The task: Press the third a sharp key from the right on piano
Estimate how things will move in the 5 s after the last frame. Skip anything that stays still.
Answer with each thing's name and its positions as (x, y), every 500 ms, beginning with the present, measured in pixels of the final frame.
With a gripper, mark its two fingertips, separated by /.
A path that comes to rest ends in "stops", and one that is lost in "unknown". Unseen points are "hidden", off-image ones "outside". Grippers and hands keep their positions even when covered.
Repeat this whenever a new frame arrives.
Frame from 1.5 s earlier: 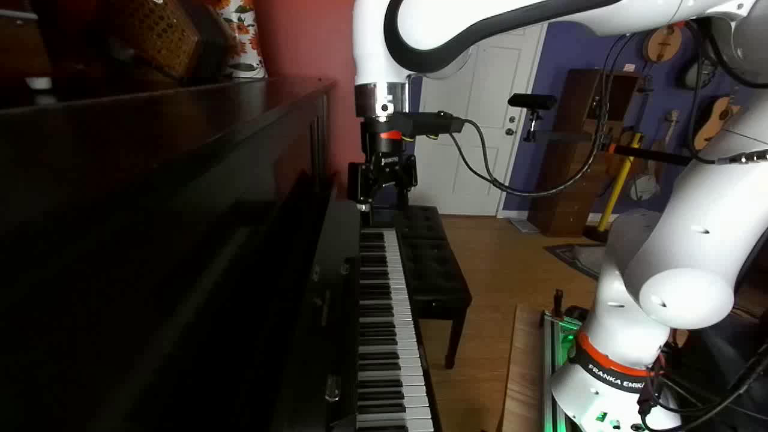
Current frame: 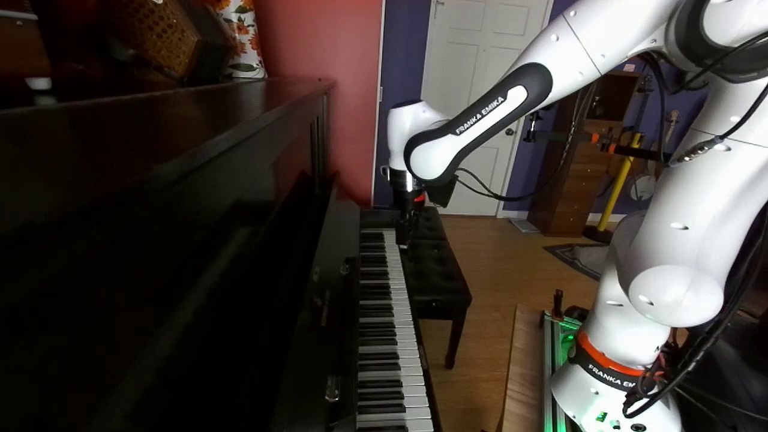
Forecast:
gripper: (415, 236)/(406, 254) (416, 243)/(409, 261) (413, 257)/(405, 275) (394, 273)/(388, 288) (379, 287)/(377, 290) (375, 291)/(375, 291) (375, 293)/(375, 293) (374, 292)/(374, 292) (368, 282)/(367, 286) (376, 263)/(372, 277) (390, 242)/(385, 260)

